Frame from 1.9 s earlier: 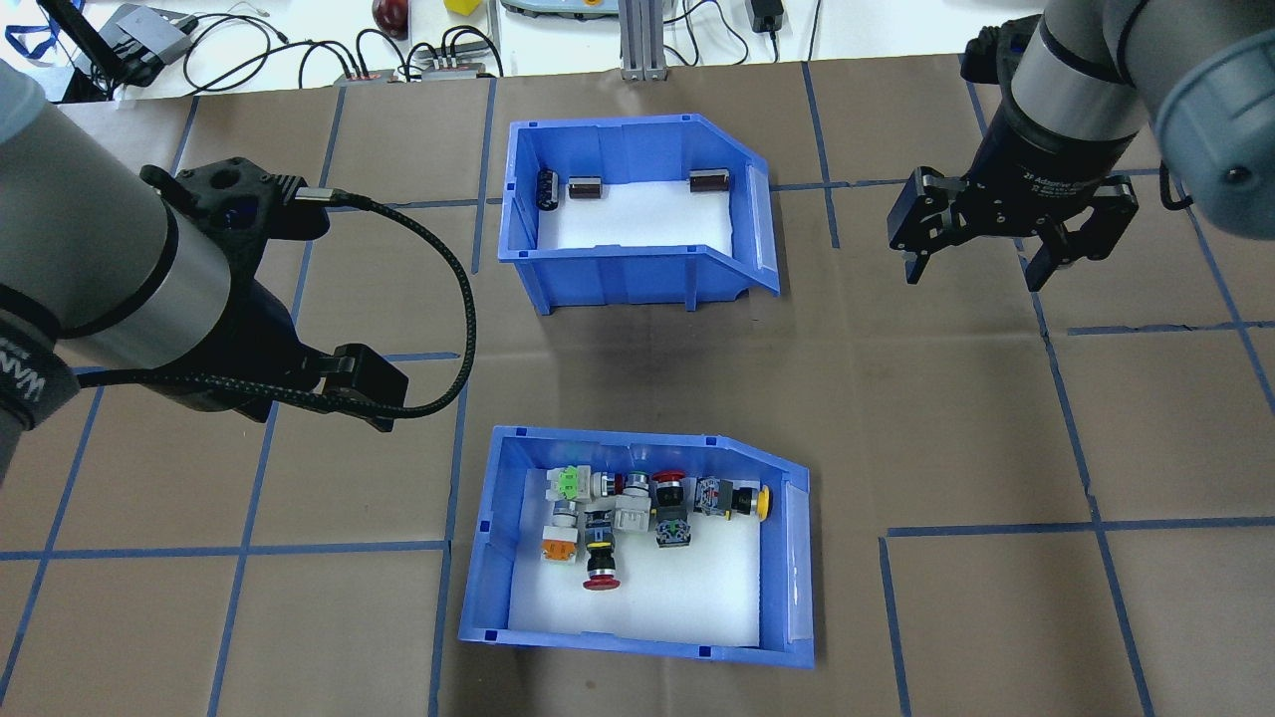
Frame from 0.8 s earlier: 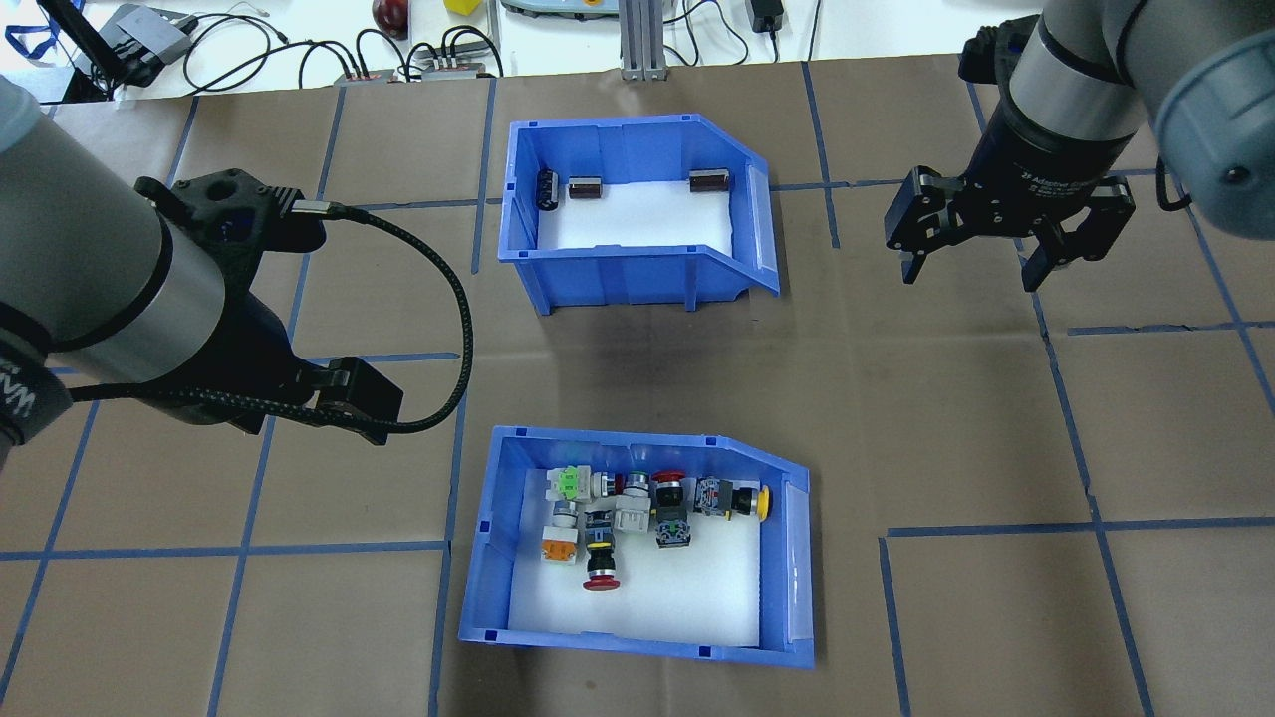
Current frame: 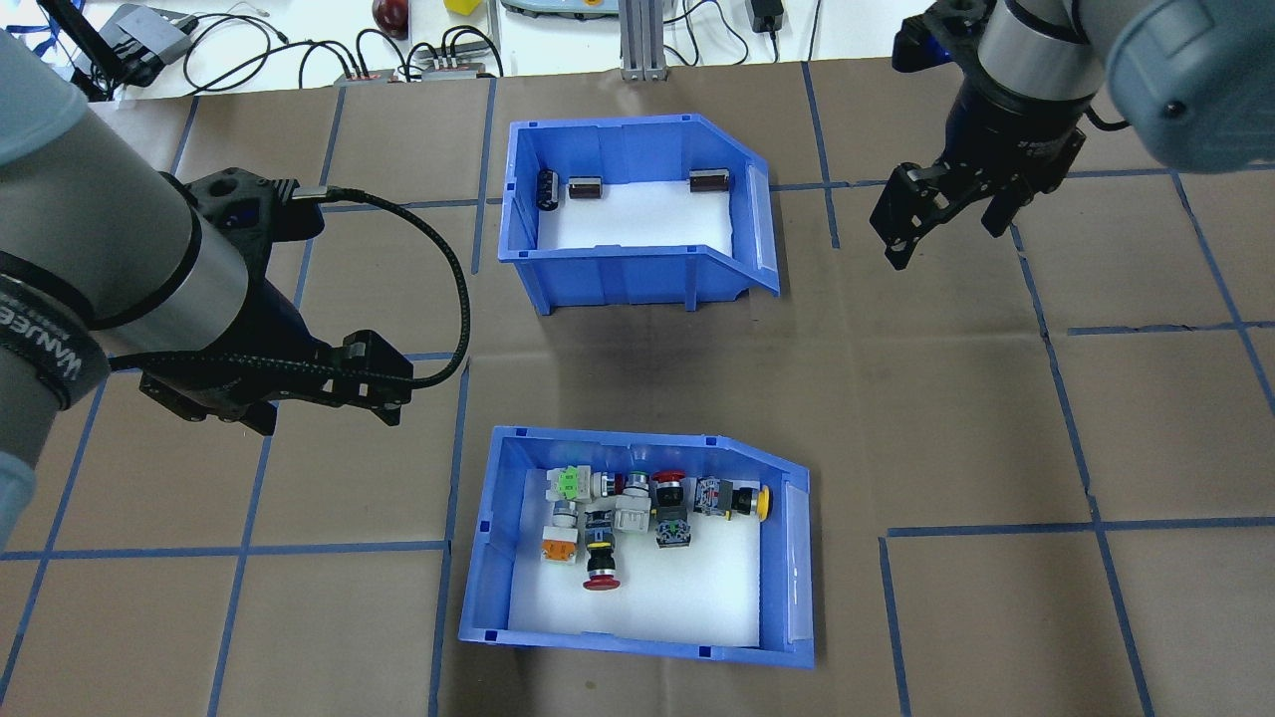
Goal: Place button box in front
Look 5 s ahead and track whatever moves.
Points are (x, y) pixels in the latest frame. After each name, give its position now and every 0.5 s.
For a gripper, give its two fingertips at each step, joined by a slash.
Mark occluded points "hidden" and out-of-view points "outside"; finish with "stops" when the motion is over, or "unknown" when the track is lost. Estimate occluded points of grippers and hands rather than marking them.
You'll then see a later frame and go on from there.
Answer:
blue bin with black capacitors: (637, 213) (637, 213) (637, 213) (637, 213) (637, 213) (637, 213) (637, 213) (637, 210) (653, 185) (709, 155) (890, 151)
robot's left gripper: (276, 422)/(390, 415) (305, 513)/(404, 444) (379, 638)/(434, 531) (449, 685)/(486, 573) (506, 698)/(531, 589) (535, 691)/(551, 585) (553, 684)/(566, 581) (556, 688)/(567, 587) (573, 666)/(580, 577) (586, 636)/(588, 611) (613, 626)/(613, 626)
robot's right gripper: (896, 260)/(986, 231) (813, 224)/(866, 171) (747, 237)/(765, 170) (653, 248)/(660, 180) (611, 274)/(612, 209) (616, 280)/(618, 219) (613, 273)/(613, 257) (613, 261)/(613, 256) (627, 234)/(627, 229) (738, 189)/(738, 184) (881, 195)/(880, 190)

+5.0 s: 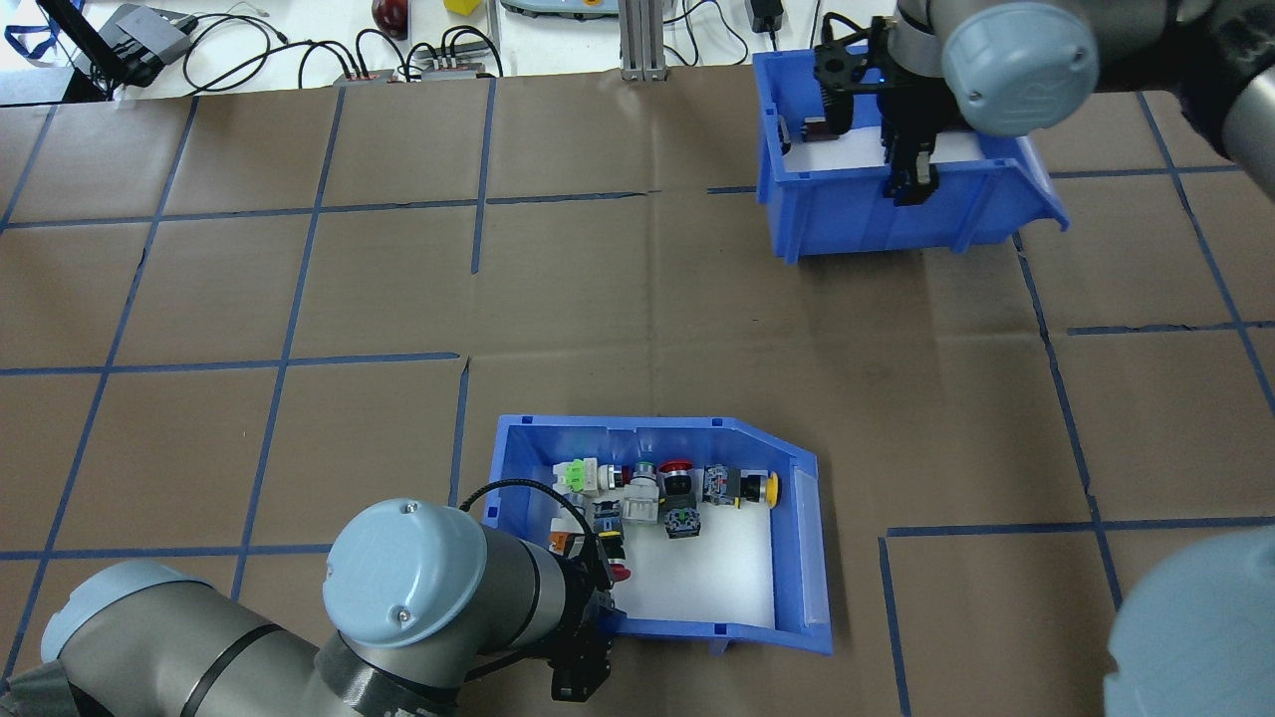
blue bin with push buttons: (649, 532) (661, 475) (646, 331) (669, 221) (677, 206) (659, 207) (646, 204) stops
blue bin with black capacitors: (904, 151) (1000, 188) (1046, 233) (1054, 251) (1052, 253) (1051, 259) (1045, 311) (1040, 348) (999, 379) (923, 403) (858, 431)
robot's left gripper: (615, 626)/(615, 626) (625, 566)/(625, 566) (610, 417)/(610, 417) (645, 291)/(645, 291) (651, 268)/(651, 264) (626, 262)/(625, 254) (632, 266)/(630, 231) (659, 260)/(659, 218) (577, 263)/(612, 200) (426, 291)/(528, 238) (341, 338)/(465, 309)
robot's right gripper: (890, 198)/(889, 193) (1012, 246)/(1009, 240) (1059, 296)/(1057, 290) (1069, 312)/(1066, 305) (1070, 314)/(1067, 307) (1066, 331)/(1063, 324) (1061, 380)/(1058, 372) (1051, 422)/(1048, 414) (1005, 461)/(1003, 451) (912, 492)/(910, 482) (832, 528)/(831, 517)

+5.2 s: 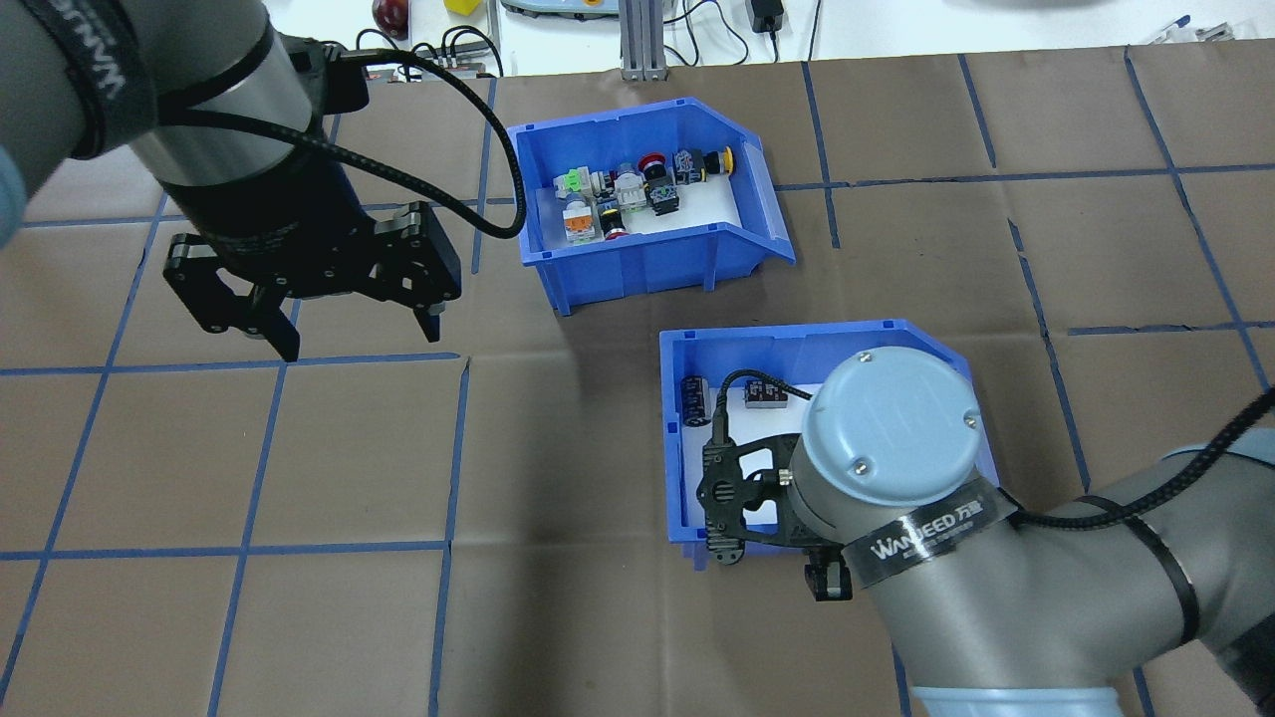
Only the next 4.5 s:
blue bin with black capacitors: (837, 440) (769, 455) (749, 465) (737, 477) stops
robot's left gripper: (299, 346)/(428, 329) (246, 322)/(372, 330) (266, 275)/(387, 281) (268, 271)/(389, 276) (262, 272)/(384, 277) (253, 275)/(376, 281) stops
robot's right gripper: (810, 537)/(809, 526) (744, 553)/(743, 542) (720, 572)/(718, 545) (714, 610)/(709, 516) (716, 568)/(713, 471) (783, 462)/(809, 372) (873, 360)/(945, 301) (945, 278)/(1055, 267) (939, 267)/(1058, 274) (925, 284)/(1044, 287)

